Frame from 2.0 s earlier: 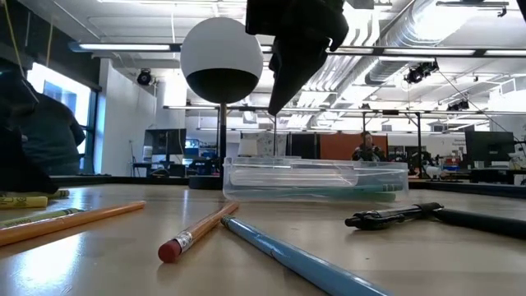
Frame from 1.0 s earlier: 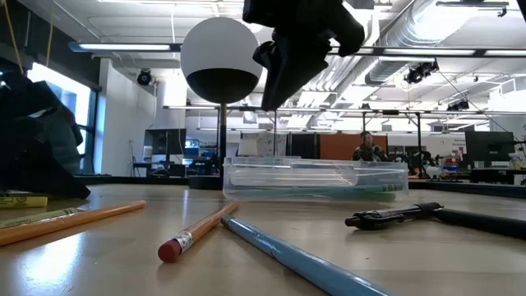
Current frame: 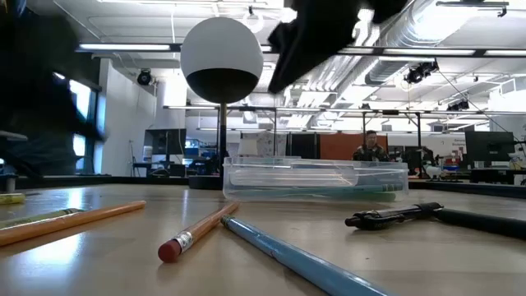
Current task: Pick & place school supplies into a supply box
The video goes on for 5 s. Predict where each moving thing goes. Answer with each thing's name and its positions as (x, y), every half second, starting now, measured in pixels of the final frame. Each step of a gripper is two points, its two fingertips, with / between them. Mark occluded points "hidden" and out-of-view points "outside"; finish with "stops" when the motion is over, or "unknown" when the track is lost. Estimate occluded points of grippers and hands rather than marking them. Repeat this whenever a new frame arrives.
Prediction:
yellow-green crayon: (72, 125) (192, 59) (287, 130) (306, 187) stops
robot's left gripper: (104, 128)/(105, 127) (244, 46)/(246, 44) (325, 128)/(330, 125) (325, 123)/(336, 115) (217, 72)/(222, 66) (47, 107)/(51, 102) outside outside outside/(1, 123) outside outside
robot's right gripper: (278, 85)/(273, 88) outside (441, 8)/(423, 21) (435, 28)/(419, 38) (435, 26)/(419, 37) (432, 22)/(417, 34) (431, 17)/(416, 29) (430, 12)/(415, 25) stops

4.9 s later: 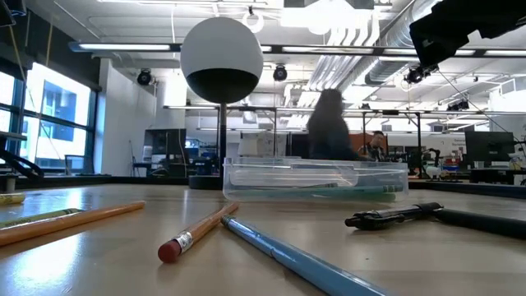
robot's left gripper: outside outside outside outside (2, 202)/(25, 200) (56, 189)/(58, 188) (127, 129)/(129, 129) (113, 64)/(114, 61) outside outside outside
robot's right gripper: (429, 11)/(414, 23) (430, 15)/(415, 27) (430, 15)/(415, 27) (431, 15)/(415, 26) (430, 12)/(414, 24) (430, 12)/(414, 24) (430, 12)/(414, 23) (431, 13)/(415, 25) (433, 13)/(417, 25) (439, 7)/(421, 20) outside/(418, 6)

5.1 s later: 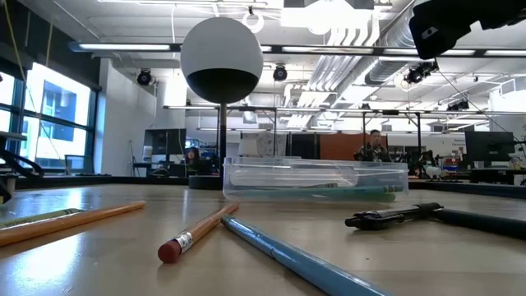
robot's left gripper: (3, 198)/outside (20, 213)/(12, 213) (40, 210)/(32, 210) (61, 195)/(57, 195) (142, 146)/(142, 146) (110, 117)/(107, 116) (37, 186)/(30, 184) (62, 191)/(59, 191) (60, 189)/(55, 190) (59, 190)/(55, 191) (68, 173)/(62, 179)
robot's right gripper: outside/(418, 6) outside/(420, 4) outside outside outside outside outside outside outside outside outside

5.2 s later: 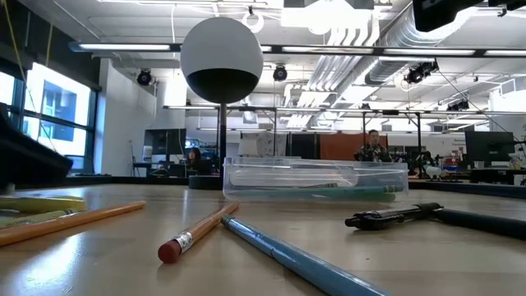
robot's left gripper: (68, 158)/(62, 165) (53, 139)/(43, 143) (139, 87)/(112, 80) outside (219, 11)/(221, 1) (220, 11)/outside stops
robot's right gripper: outside outside outside (489, 33)/(464, 47) outside outside outside outside outside outside outside

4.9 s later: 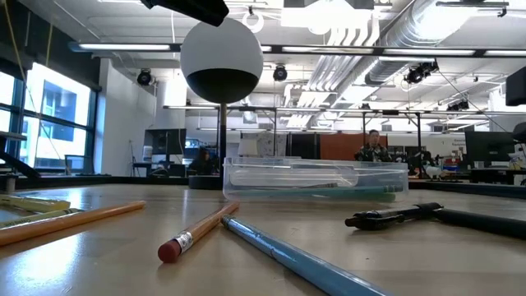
robot's left gripper: (220, 12)/(226, 1) (220, 11)/outside (226, 4)/outside (226, 4)/outside (226, 4)/outside (226, 4)/outside (226, 4)/outside (224, 5)/outside (228, 1)/outside outside outside
robot's right gripper: outside outside outside outside outside outside outside outside outside outside/(524, 228) outside

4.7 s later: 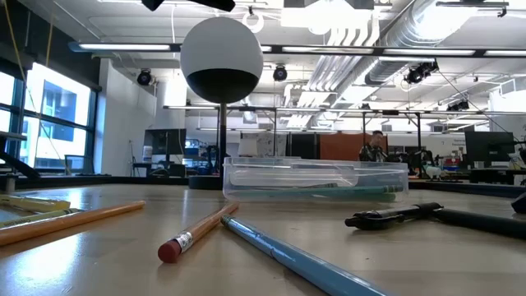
robot's right gripper: outside outside (458, 139)/(457, 139) (307, 96)/(307, 96) (265, 150)/(265, 147) (313, 14)/(308, 19) outside outside outside (413, 2)/(402, 14) (444, 52)/(423, 61)

